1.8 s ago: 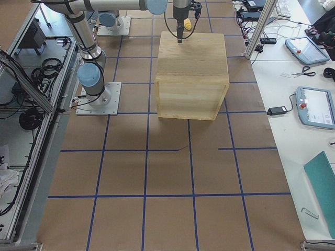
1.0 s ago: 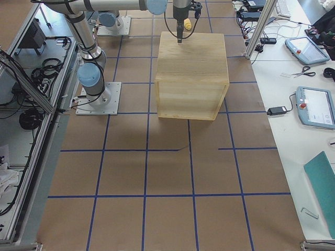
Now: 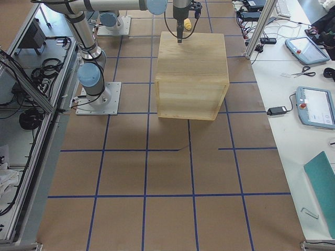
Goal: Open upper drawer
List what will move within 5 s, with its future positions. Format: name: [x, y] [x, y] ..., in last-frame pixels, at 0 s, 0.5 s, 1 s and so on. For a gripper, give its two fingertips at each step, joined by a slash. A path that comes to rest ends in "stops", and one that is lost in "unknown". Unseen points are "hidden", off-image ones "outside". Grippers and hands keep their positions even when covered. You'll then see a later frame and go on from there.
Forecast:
right gripper: outside outside outside outside [193, 16]/[193, 14] [192, 23]/[192, 21] [191, 28]/[191, 27] [190, 32]/[190, 30] [190, 34]/[190, 32] [189, 35]/[189, 34] [188, 37]/[188, 35]

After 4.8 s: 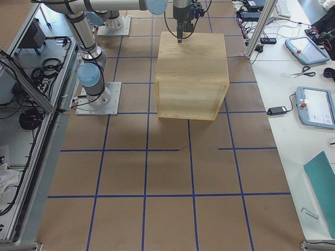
wooden upper drawer: hidden hidden hidden hidden hidden [192, 56] [192, 53] [192, 50] [192, 46] [192, 43] [192, 41]
right gripper: [188, 37]/[188, 35] [188, 37]/[188, 35] [188, 37]/[188, 35] [189, 36]/[189, 35] [190, 35]/[190, 34] [192, 34]/[192, 33] [193, 32]/[193, 30] [194, 29]/[194, 27] [196, 26]/[196, 24] [197, 23]/[197, 22] [197, 21]/[197, 20]

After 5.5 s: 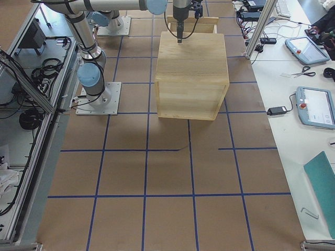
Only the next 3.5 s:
right gripper: [198, 19]/[198, 18] [198, 18]/[198, 16] [197, 14]/[197, 13] [196, 10]/[196, 8] outside outside outside outside

